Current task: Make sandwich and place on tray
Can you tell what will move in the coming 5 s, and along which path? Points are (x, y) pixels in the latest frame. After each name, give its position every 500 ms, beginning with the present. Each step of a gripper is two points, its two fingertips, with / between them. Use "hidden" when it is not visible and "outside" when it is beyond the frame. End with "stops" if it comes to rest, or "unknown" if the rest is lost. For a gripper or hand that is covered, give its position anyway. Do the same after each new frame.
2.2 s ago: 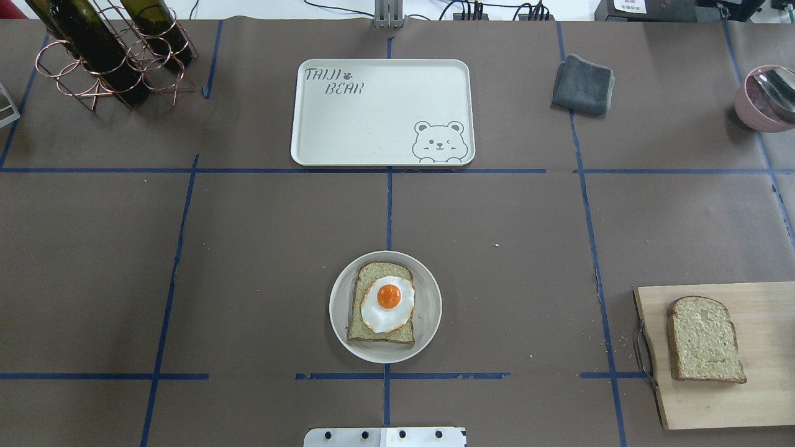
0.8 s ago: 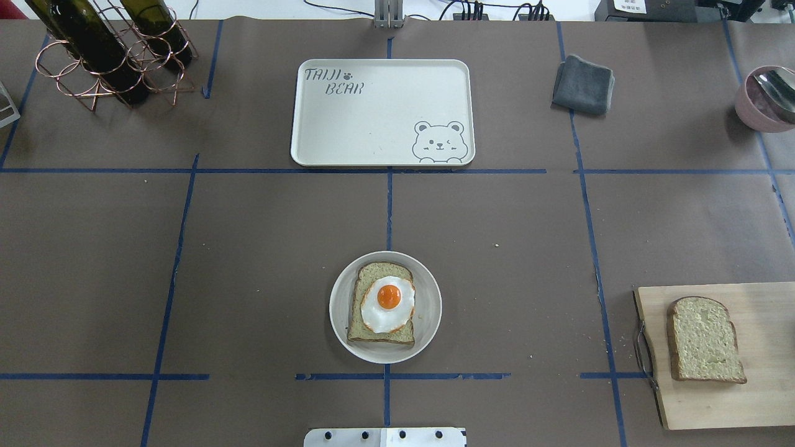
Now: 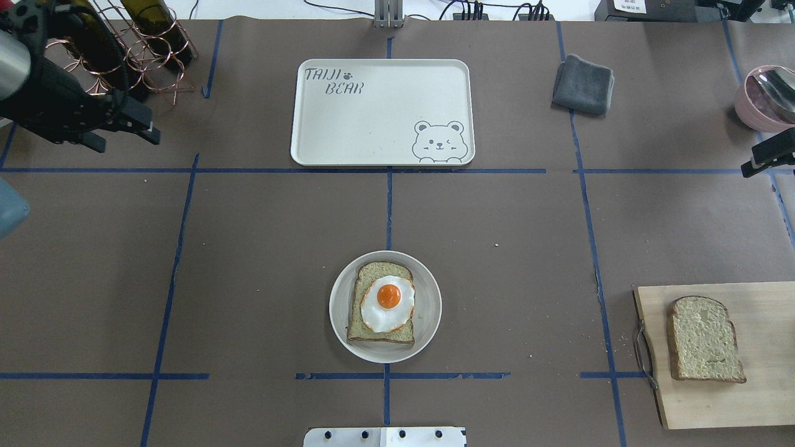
plain bread slice: (706, 339) (706, 339) (706, 339) (706, 339) (706, 339) (706, 339) (706, 339) (706, 337) (698, 328) (689, 319) (652, 293)
robot's left gripper: (121, 156)/(172, 148) (213, 206)/(263, 191) (252, 225)/(301, 205) (263, 232)/(312, 211) stops
robot's right gripper: (743, 184)/(791, 189) (734, 223)/(781, 228) (735, 270)/(781, 272) (715, 313)/(761, 314) (724, 337)/(763, 336) (723, 344)/(756, 343) (720, 345)/(746, 343) (721, 344)/(737, 343) (724, 343)/(730, 342) (713, 330)/(718, 330) (694, 300)/(697, 300)

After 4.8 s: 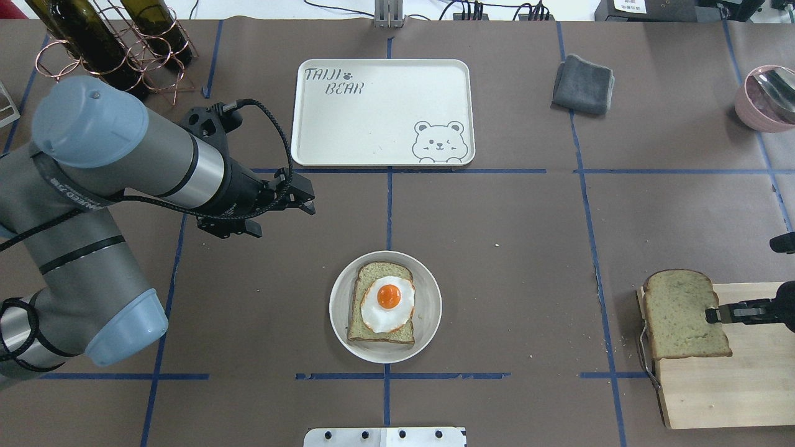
plain bread slice: (684, 314) (613, 267) (523, 244) (450, 254) (400, 279) (381, 289) stops
robot's left gripper: (262, 231)/(311, 210) (261, 231)/(310, 211) (260, 231)/(309, 211) (260, 232)/(308, 212) (260, 233)/(308, 213) (260, 233)/(308, 213) (264, 236)/(312, 217) (292, 275)/(330, 261) (311, 306)/(340, 297) (320, 316)/(341, 310) (328, 316)/(341, 312)
robot's right gripper: (708, 315)/(711, 315) (653, 275)/(656, 275) (547, 239)/(550, 239) (448, 271)/(451, 271) (406, 290)/(410, 291) (402, 295)/(407, 295) (400, 286)/(425, 288) (419, 252)/(465, 260) (440, 224)/(487, 236) (455, 209)/(502, 223) (457, 206)/(504, 220)

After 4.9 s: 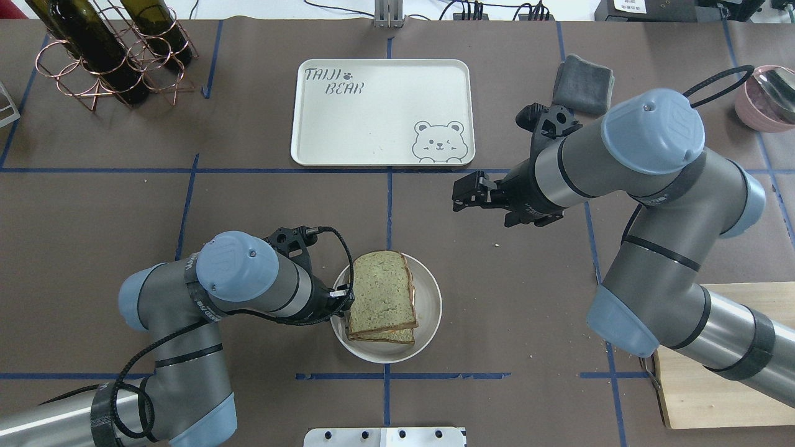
plain bread slice: (380, 293) (383, 292) (390, 290) (397, 262) (399, 215) (401, 165) (382, 102) (375, 87) (379, 92) stops
round white plate: (385, 307) (387, 307) (392, 305) (401, 279) (407, 231) (412, 181) (391, 116) (383, 99) (387, 103) stops
bread slice with fried egg: (383, 303) (385, 302) (390, 300) (398, 274) (404, 228) (409, 179) (390, 116) (382, 100) (385, 104) stops
robot's left gripper: (326, 317)/(341, 312) (333, 320)/(343, 317) (340, 319)/(344, 317) (351, 299)/(354, 298) (361, 254)/(363, 252) (374, 190)/(376, 188) (359, 136)/(360, 134) (354, 132)/(355, 130) (362, 141)/(364, 138) (353, 146)/(360, 135) (318, 153)/(328, 141)
robot's right gripper: (456, 206)/(504, 220) (458, 204)/(505, 218) (466, 199)/(514, 214) (512, 202)/(564, 208) (583, 206)/(636, 201) (669, 187)/(721, 175) (720, 170)/(770, 156) (725, 167)/(775, 154) (726, 166)/(776, 153) (726, 166)/(776, 153) (736, 166)/(787, 154)

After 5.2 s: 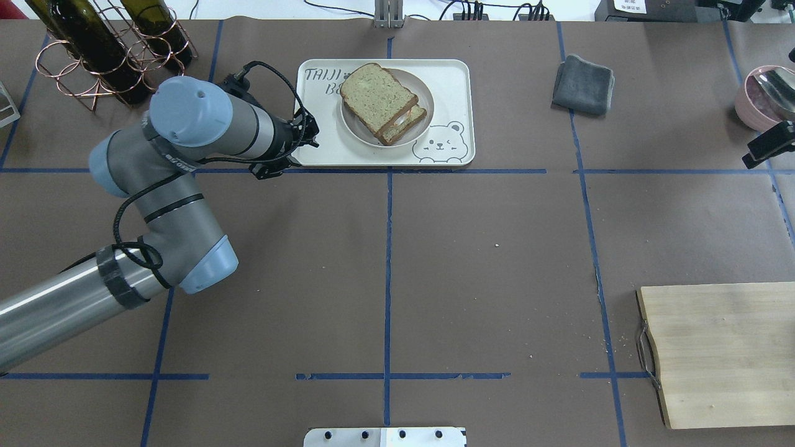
robot's left gripper: (295, 162)/(310, 146) (210, 162)/(256, 141) (78, 130)/(133, 126) outside outside outside outside stops
robot's right gripper: (753, 162)/outside outside outside outside outside outside outside outside outside stops

